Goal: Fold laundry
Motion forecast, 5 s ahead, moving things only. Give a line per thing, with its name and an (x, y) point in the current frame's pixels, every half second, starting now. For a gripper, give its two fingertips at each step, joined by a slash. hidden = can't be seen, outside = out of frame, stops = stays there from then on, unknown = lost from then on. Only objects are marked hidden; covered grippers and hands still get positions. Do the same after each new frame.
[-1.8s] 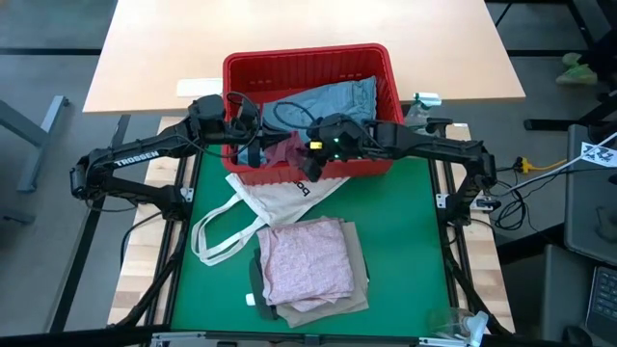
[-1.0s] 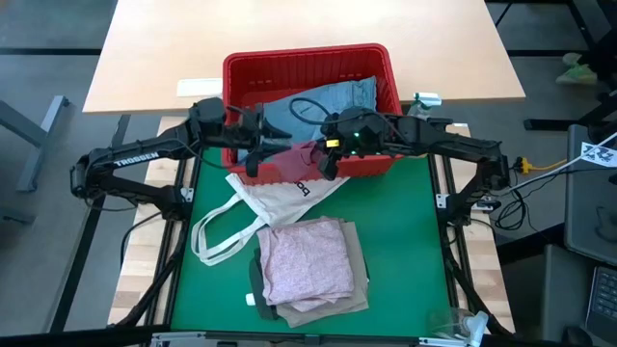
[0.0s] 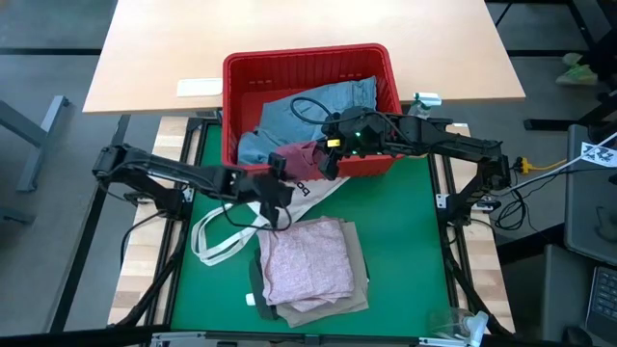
maroon cloth: (299, 160) (299, 160) (299, 160) (299, 159) (301, 160) (302, 169) (303, 189) (304, 209) (304, 237) (304, 262) (302, 266)
robot's left gripper: (297, 179)/(295, 188) (295, 169)/(294, 178) (297, 168)/(297, 177) (298, 162)/(300, 171) (299, 159)/(301, 168) (301, 174)/(301, 175) (300, 185)/(300, 185) (284, 241)/(284, 241) (269, 283)/(269, 284) (263, 296)/(263, 297) (265, 292)/(263, 297)
robot's right gripper: (313, 145)/(314, 144) (313, 145)/(314, 144) (313, 145)/(314, 144) (314, 145)/(314, 145) (316, 146)/(316, 146) (320, 150)/(321, 149) (336, 176)/(336, 176) (345, 228)/(345, 227) (342, 295)/(342, 295) (346, 304)/(346, 303) (349, 317)/(349, 310)

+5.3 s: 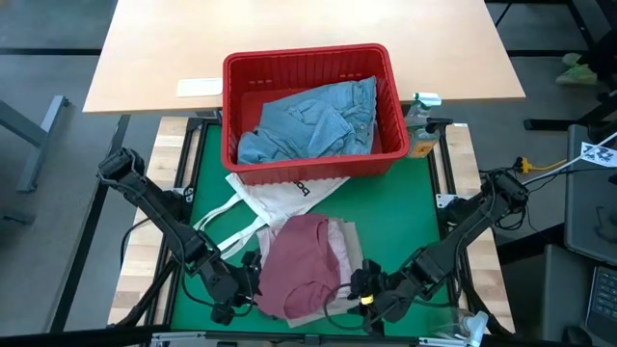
robot's left gripper: (261, 296)/(257, 304) (265, 292)/(261, 300) (265, 292)/(261, 300) (265, 291)/(262, 300) (266, 289)/(263, 298) stops
robot's right gripper: (347, 312)/(348, 300) (338, 295)/(339, 283) (341, 295)/(339, 283) (337, 294)/(336, 283) (337, 297)/(335, 285) (337, 293)/(336, 289) (335, 290)/(335, 289) (333, 291)/(333, 290) (347, 296)/(347, 296) (338, 292)/(338, 292) (310, 273)/(310, 273)

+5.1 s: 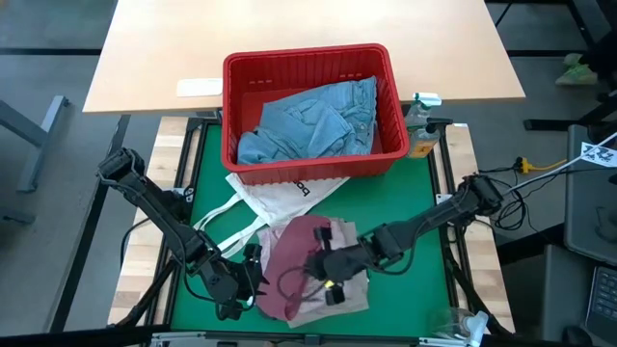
robot's left gripper: (269, 285)/(266, 294) (269, 286)/(266, 294) (269, 286)/(266, 294) (269, 286)/(266, 294) (269, 285)/(267, 294) (269, 285)/(267, 294) (269, 285)/(267, 294) (269, 285)/(267, 294) (270, 284)/(268, 292) (290, 289)/(288, 298) (293, 296)/(290, 304)
robot's right gripper: (304, 270)/(304, 269) (287, 263)/(287, 263) (286, 264)/(286, 260) (289, 261)/(287, 244) (307, 259)/(305, 243) (304, 260)/(302, 245) (300, 251)/(300, 250) (287, 241)/(287, 240) (287, 241)/(286, 234) (304, 237)/(303, 226) (317, 229)/(317, 219)

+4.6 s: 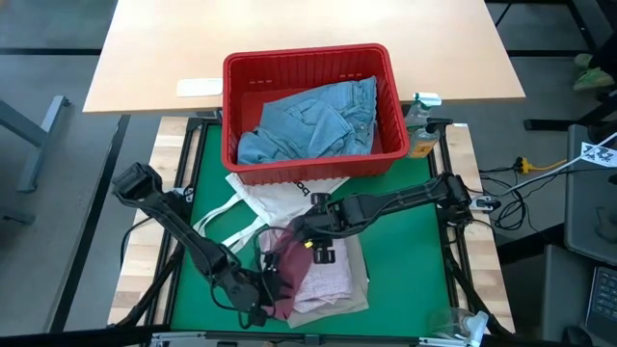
robot's left gripper: (292, 289)/(290, 297) (292, 299)/(290, 307) (292, 302)/(290, 310) (290, 304)/(286, 312) (266, 324)/(261, 332) (256, 315)/(253, 323) (262, 315)/(259, 325) (269, 307)/(262, 323) (275, 297)/(270, 312) (263, 306)/(257, 321) (268, 298)/(264, 313)
robot's right gripper: (310, 236)/(310, 225) (317, 220)/(317, 210) (317, 217)/(317, 207) (316, 221)/(315, 210) (302, 270)/(300, 258) (300, 292)/(297, 280) stops

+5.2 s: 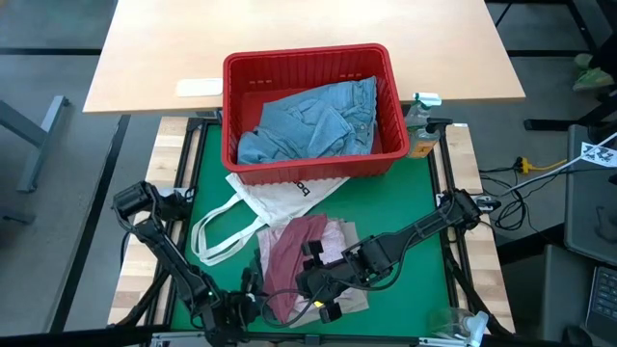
maroon cloth: (291, 268) (291, 268) (291, 268) (291, 268) (291, 268) (292, 266) (293, 265) (292, 266) (293, 261) (296, 252) (298, 248)
robot's left gripper: (269, 297)/(265, 311) (273, 290)/(270, 304) (267, 302)/(266, 308) (266, 305)/(266, 305) (267, 302)/(265, 308) (273, 294)/(270, 305) (275, 293)/(274, 298) (270, 301)/(270, 301) (274, 292)/(274, 292) (287, 264)/(287, 264) (289, 248)/(289, 248)

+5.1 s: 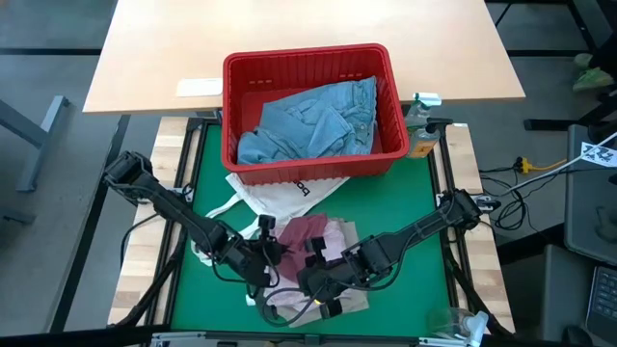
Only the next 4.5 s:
robot's left gripper: (288, 248)/(288, 249) (285, 251)/(285, 251) (282, 245)/(282, 245) (285, 235)/(285, 241) (282, 242)/(282, 249) (279, 264)/(278, 272) (277, 267)/(276, 274) (279, 267)/(278, 274) (281, 263)/(280, 270) (286, 253)/(285, 260)
robot's right gripper: (302, 285)/(300, 273) (297, 267)/(296, 255) (299, 258)/(299, 247) (306, 255)/(306, 244) (311, 249)/(312, 238) (311, 248)/(312, 238) (310, 249)/(311, 238) (325, 234)/(327, 223) (347, 204)/(350, 194) (327, 215)/(332, 208)

